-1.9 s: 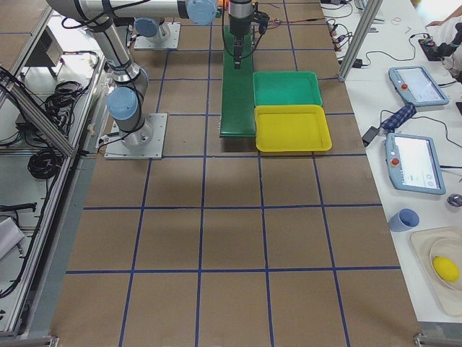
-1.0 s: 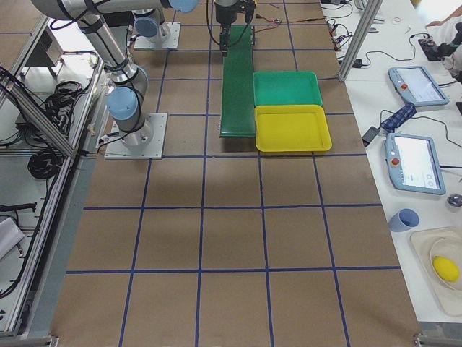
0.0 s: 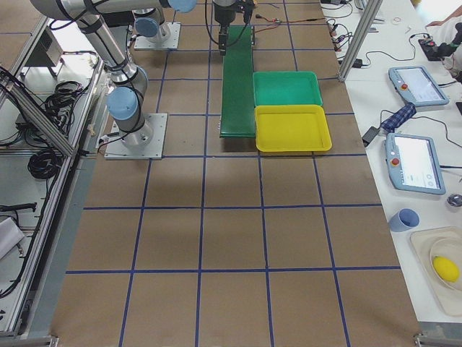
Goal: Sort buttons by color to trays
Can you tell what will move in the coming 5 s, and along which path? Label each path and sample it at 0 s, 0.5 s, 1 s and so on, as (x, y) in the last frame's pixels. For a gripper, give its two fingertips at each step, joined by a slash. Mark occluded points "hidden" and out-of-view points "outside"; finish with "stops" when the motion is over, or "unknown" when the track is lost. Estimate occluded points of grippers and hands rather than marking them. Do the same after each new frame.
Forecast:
robot's left gripper: outside outside outside outside outside outside/(239, 0) (234, 4)/(228, 11) (231, 7)/(224, 13) (234, 7)/(227, 13) outside/(229, 4) outside/(227, 0)
robot's right gripper: (226, 39)/(223, 55) (225, 40)/(222, 55) (224, 41)/(222, 56) (224, 39)/(222, 55) (225, 40)/(222, 56) (225, 42)/(223, 57) (224, 43)/(222, 58) (224, 43)/(221, 58) (222, 45)/(219, 60) stops

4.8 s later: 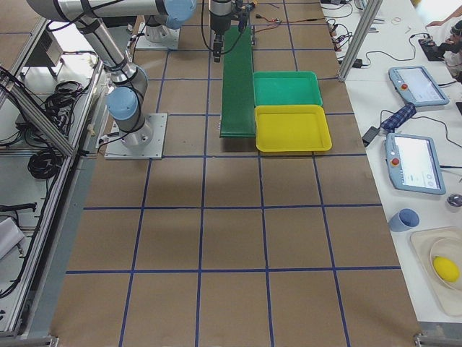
robot's left gripper: outside outside/(226, 2) (226, 0)/(225, 6) (226, 2)/(225, 8) (226, 4)/(225, 9) (227, 1)/(226, 4) outside outside/(243, 0) (253, 10)/(246, 11) (247, 28)/(239, 28) (236, 40)/(228, 40)

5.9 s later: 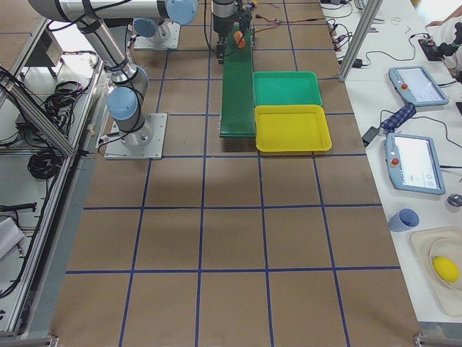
orange cylinder with white print: (240, 39) (243, 40) (239, 43) (235, 46) (237, 47) (239, 49) (238, 51) (238, 53) (238, 55) stops
plain orange cylinder: hidden hidden hidden hidden hidden hidden hidden hidden (243, 5) (240, 19) (236, 35)
robot's left gripper: (240, 32)/(225, 34) (242, 10)/(229, 15) (236, 2)/(227, 7) (229, 1)/(224, 7) (227, 7)/(221, 12) (225, 9)/(221, 12) (224, 9)/(221, 12) (235, 5)/(230, 7) (247, 9)/(239, 10) (245, 30)/(237, 30) (240, 41)/(231, 41)

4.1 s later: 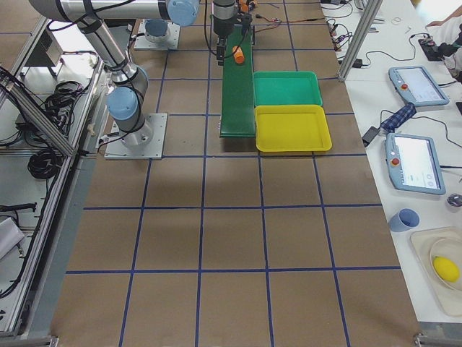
orange cylinder with white print: (238, 55) (238, 57) (238, 59) (237, 61) (237, 63) (237, 66) (238, 68) (238, 71) (238, 73) (238, 75) (238, 78)
plain orange cylinder: (243, 5) (239, 23) (237, 36) (239, 40) (241, 43) (238, 45) (235, 48) (237, 50) (237, 52) (237, 54) (238, 56)
robot's left gripper: (248, 13)/(240, 14) (243, 33)/(235, 33) (240, 42)/(231, 42) (243, 37)/(229, 38) (244, 16)/(231, 19) (234, 8)/(222, 12) (230, 8)/(219, 13) (226, 3)/(215, 7) (223, 10)/(210, 8) (223, 16)/(210, 12) (223, 18)/(210, 14)

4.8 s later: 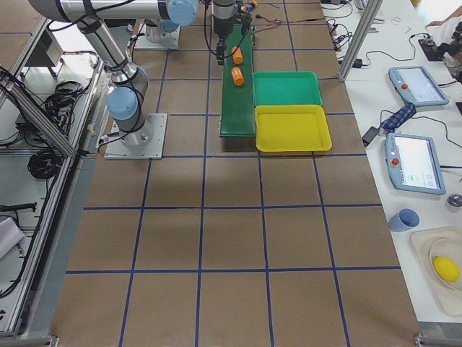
orange cylinder with white print: (238, 77) (238, 79) (238, 81) (238, 84) (238, 86) (238, 88) (238, 91) (238, 93) (238, 96) (238, 98) (238, 100)
plain orange cylinder: (238, 55) (238, 57) (238, 60) (237, 62) (237, 64) (237, 66) (237, 68) (237, 70) (237, 72) (237, 75) (237, 77)
green push button: hidden hidden hidden hidden hidden (235, 45) (235, 47) (235, 51) (235, 55) stops
robot's left gripper: (222, 18)/(210, 13) (221, 18)/(210, 15) (220, 17)/(216, 15) (235, 9)/(230, 9) (242, 15)/(237, 15) (239, 39)/(233, 39) (242, 39)/(230, 41) (250, 12)/(236, 16) outside/(235, 2) outside/(234, 4) (242, 4)/(234, 9)
robot's right gripper: (224, 50)/(221, 65) (224, 50)/(221, 65) (224, 50)/(221, 65) (224, 50)/(221, 65) (224, 50)/(221, 65) (225, 50)/(222, 65) (227, 51)/(224, 66) (231, 51)/(226, 65) (236, 53)/(226, 66) (239, 56)/(226, 68) (242, 58)/(226, 69)

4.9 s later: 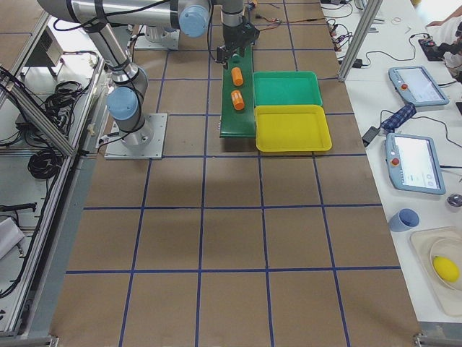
orange cylinder with white print: (238, 100) (238, 102) (238, 104) (238, 107) (238, 110) (238, 113) (238, 116) (238, 118) (238, 121) (238, 124) (238, 127)
plain orange cylinder: (237, 77) (237, 79) (237, 81) (237, 83) (237, 85) (237, 88) (237, 90) (237, 93) (237, 96) (237, 98) (237, 101)
green push button: (235, 58) (235, 59) (235, 60) (235, 62) (235, 64) (235, 66) (235, 69) (235, 71) (235, 73) (235, 75) (235, 77)
yellow push button: (244, 9) (244, 9) (244, 9) hidden hidden hidden (237, 53) hidden hidden hidden hidden
robot's left gripper: (242, 3)/(234, 8) (241, 8)/(235, 13) (241, 11)/(238, 13) (249, 8)/(245, 11) (246, 20)/(240, 20) (237, 38)/(229, 37) (243, 31)/(229, 30) (247, 6)/(235, 9) outside/(239, 5) outside/(238, 6) (240, 1)/(237, 8)
robot's right gripper: (242, 58)/(226, 69) (240, 59)/(224, 69) (240, 59)/(222, 67) (242, 59)/(224, 66) (245, 59)/(227, 65) (246, 59)/(227, 66) (246, 61)/(228, 66) (246, 62)/(228, 67) (245, 67)/(228, 71) (245, 71)/(228, 74) (244, 72)/(228, 76)

